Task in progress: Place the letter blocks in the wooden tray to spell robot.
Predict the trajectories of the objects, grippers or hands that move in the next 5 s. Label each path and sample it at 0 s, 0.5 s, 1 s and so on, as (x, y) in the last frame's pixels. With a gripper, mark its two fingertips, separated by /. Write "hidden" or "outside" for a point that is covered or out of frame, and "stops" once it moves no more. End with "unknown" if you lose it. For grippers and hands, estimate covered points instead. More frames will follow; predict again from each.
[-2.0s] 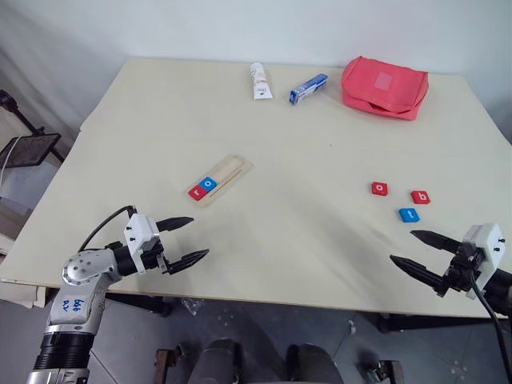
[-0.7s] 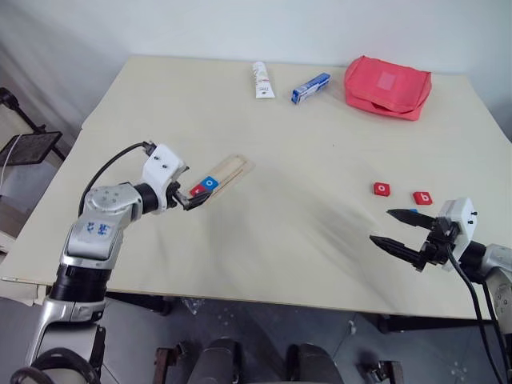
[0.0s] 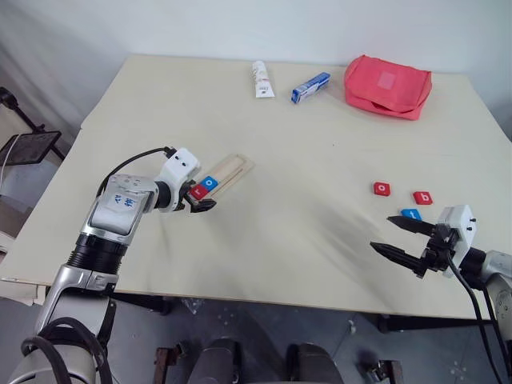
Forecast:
wooden tray: (221, 179) (217, 171) (217, 169) (220, 172) (223, 177) stops
red letter r block: (198, 191) (194, 181) (196, 181) stops
left gripper: (194, 181)/(217, 202) (196, 181)/(210, 194) (197, 181)/(209, 193) (197, 182)/(211, 196) (193, 174)/(211, 199) (189, 172)/(206, 197) (190, 169)/(205, 191) (192, 170)/(208, 194) (194, 174)/(210, 198) stops

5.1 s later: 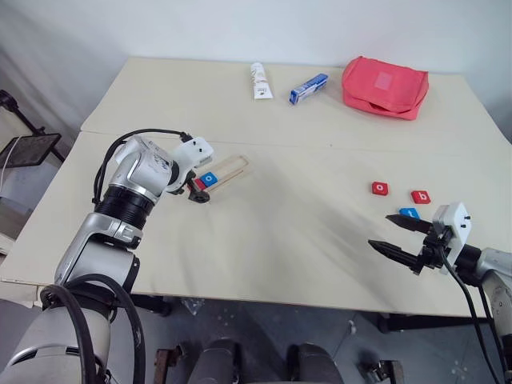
wooden tray: (222, 177) (243, 183) (278, 192) (315, 229) (328, 241) (325, 242) (325, 242) (325, 242) (322, 242) stops
red letter r block: (197, 185) (217, 189) (249, 196) (281, 224) (293, 234) (292, 236) (292, 236) (292, 236) (290, 235) stops
blue letter o block: (208, 179) (230, 185) (264, 193) (298, 224) (311, 235) (309, 238) (309, 238) (309, 238) (306, 237) stops
left gripper: (193, 174)/(209, 198) (213, 179)/(227, 203) (246, 185)/(255, 211) (278, 213)/(282, 241) (291, 222)/(294, 251) (296, 218)/(299, 253) (280, 182)/(285, 219) (254, 199)/(260, 240) (243, 215)/(244, 258) (244, 218)/(245, 258) (246, 214)/(247, 255)
right gripper: (368, 241)/(386, 217) (369, 242)/(386, 217) (371, 242)/(389, 216) (390, 258)/(407, 232) (392, 264)/(412, 238) (392, 261)/(413, 234) (394, 250)/(418, 228) (401, 230)/(437, 222) (406, 230)/(446, 229) (406, 228)/(446, 226) (412, 184)/(452, 180)

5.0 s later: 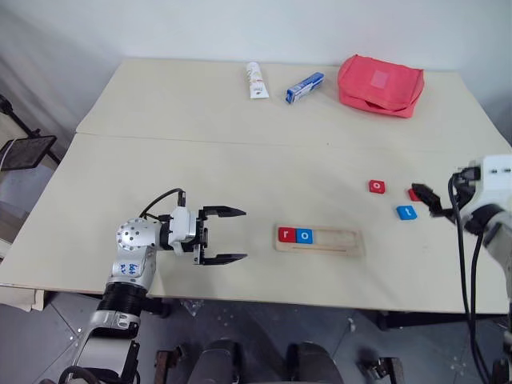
red letter b block: (418, 195) (418, 195) (420, 195) (423, 199) (414, 223) (399, 248) (399, 250) (399, 250) (397, 249) (374, 245) (338, 240)
right gripper: (412, 184)/(452, 180) (408, 190)/(441, 187) (408, 193)/(435, 190) (413, 198)/(433, 196) (405, 224)/(425, 223) (386, 246)/(410, 247) (374, 250)/(409, 243) (387, 264)/(403, 236) (392, 259)/(399, 237) (369, 253)/(373, 236) (335, 248)/(337, 231)

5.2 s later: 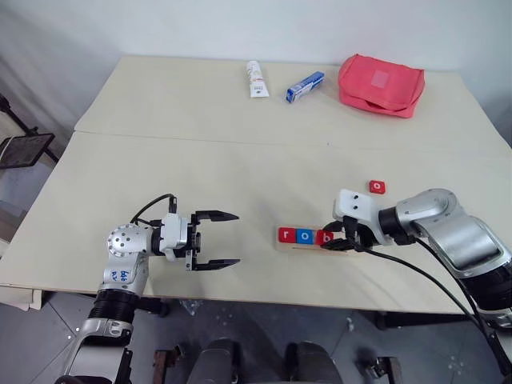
left gripper: (239, 218)/(241, 260) (240, 216)/(242, 259) (241, 214)/(243, 256) (241, 213)/(244, 255) (243, 211)/(246, 253) (244, 209)/(246, 251) (244, 208)/(246, 251) (243, 209)/(246, 252) (242, 215)/(246, 257) stops
right gripper: (321, 246)/(322, 229) (317, 247)/(318, 227) (318, 241)/(321, 212) (346, 236)/(362, 209) (379, 231)/(407, 214) (395, 232)/(426, 219) (396, 231)/(427, 219) (380, 198)/(413, 187) (368, 180)/(399, 175) (364, 181)/(392, 181) (362, 187)/(388, 187)

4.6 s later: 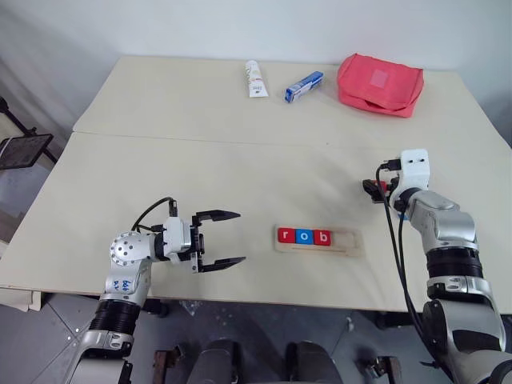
red letter o block: (378, 186) (377, 187) (390, 183) (394, 238) (382, 243) (382, 244) (384, 245) (382, 245) (358, 231) (341, 237) (341, 241)
right gripper: (363, 182)/(390, 182) (362, 188)/(388, 188) (381, 186)/(402, 186) (384, 239)/(406, 241) (372, 242)/(395, 246) (369, 248)/(403, 236) (373, 259)/(389, 233) (376, 255)/(383, 236) (354, 240)/(359, 222) (337, 246)/(340, 226) (337, 255)/(339, 224)

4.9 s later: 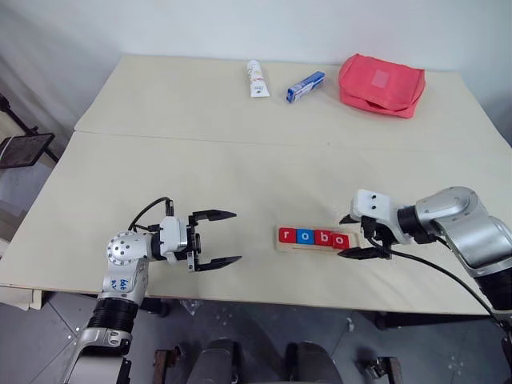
right gripper: (337, 254)/(339, 222) (336, 259)/(338, 233) (339, 251)/(341, 240) (349, 244)/(350, 240) (354, 239)/(355, 236) (345, 239)/(346, 235) (340, 237)/(341, 234) (383, 235)/(403, 220) (390, 224)/(418, 216) (392, 216)/(424, 212) (393, 215)/(422, 212)

